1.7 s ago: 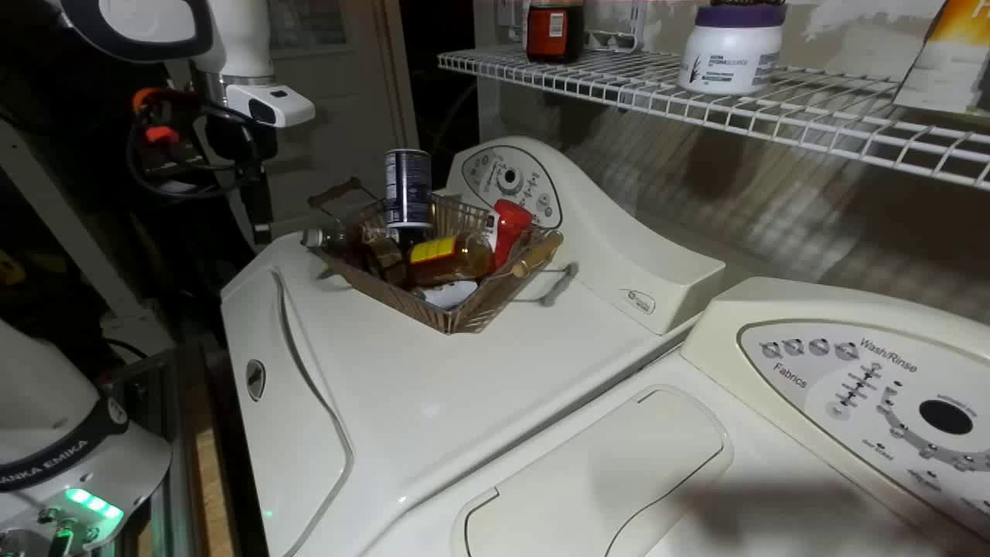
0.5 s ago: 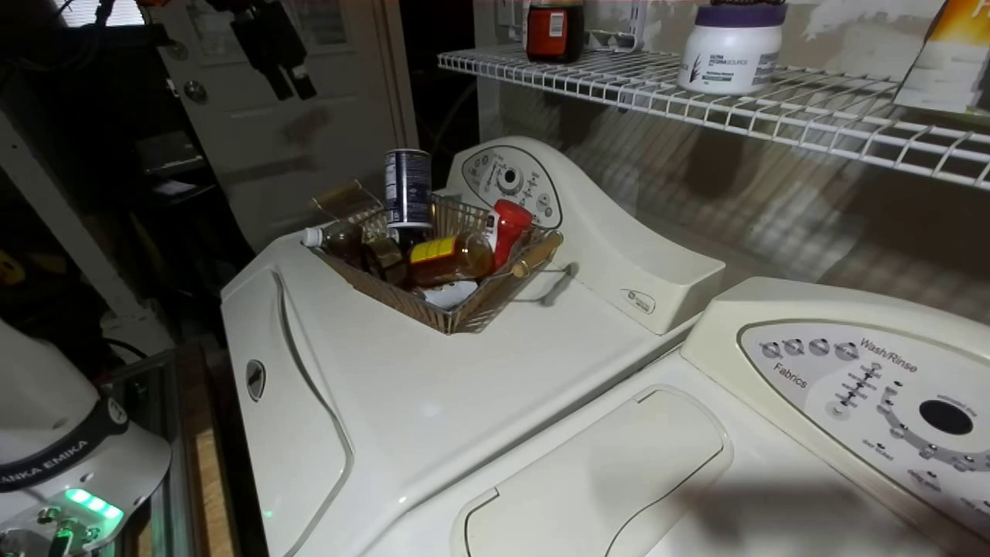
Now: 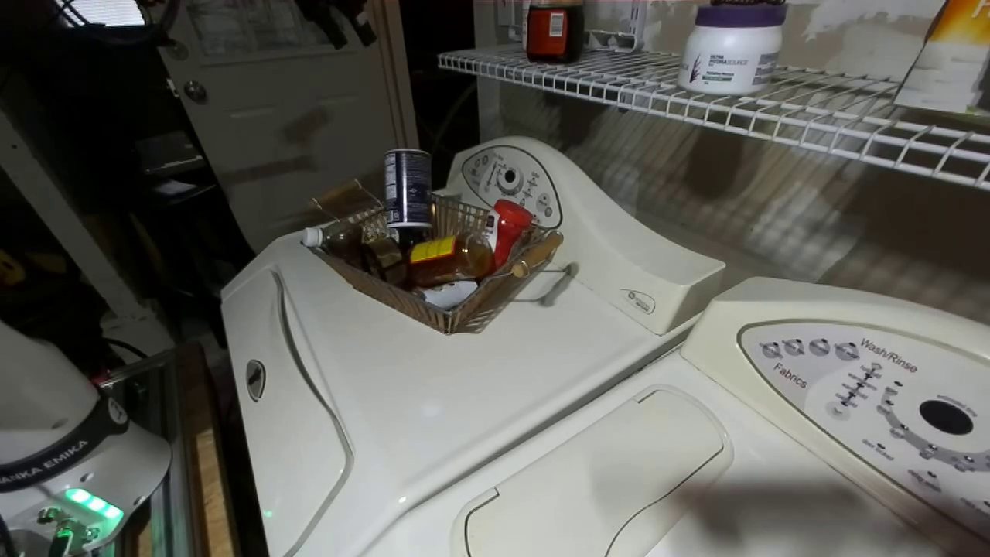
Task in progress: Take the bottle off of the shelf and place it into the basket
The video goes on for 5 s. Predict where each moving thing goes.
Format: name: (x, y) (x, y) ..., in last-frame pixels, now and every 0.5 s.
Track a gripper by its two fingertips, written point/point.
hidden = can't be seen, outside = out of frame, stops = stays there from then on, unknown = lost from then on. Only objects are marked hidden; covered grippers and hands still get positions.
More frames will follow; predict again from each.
gripper: (370, 41)/(343, 45) (403, 26)/(375, 28) (410, 3)/(381, 6) outside outside outside outside outside outside outside outside

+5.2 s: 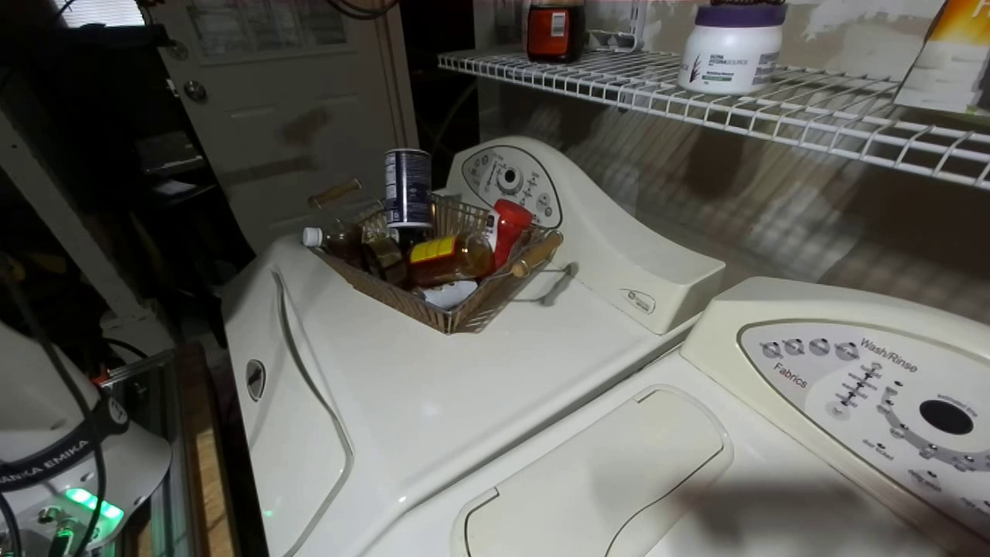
clear bottle with orange label and yellow cap: (555, 5) (555, 5) (555, 5) (550, 2) (520, 6) (487, 13) (462, 38) (455, 90) (454, 127) (455, 150) (457, 168)
gripper: outside outside outside outside outside outside outside (476, 10)/(461, 10) (471, 58)/(457, 56) (467, 90)/(453, 86) (469, 112)/(456, 107)

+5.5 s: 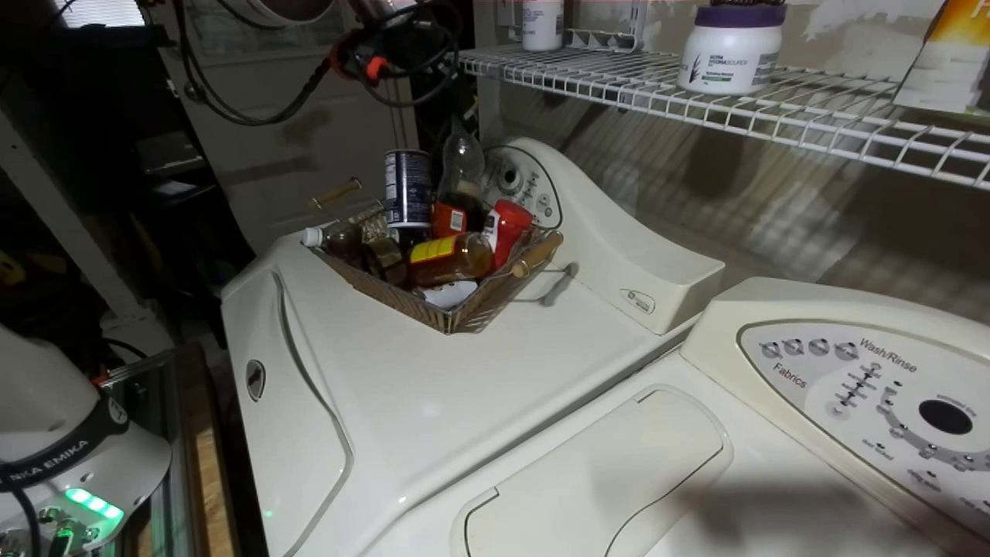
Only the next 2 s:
gripper: (473, 128)/(459, 122) (477, 114)/(449, 104) (445, 93)/(415, 87) (394, 71)/(364, 70) (372, 72)/(339, 69)

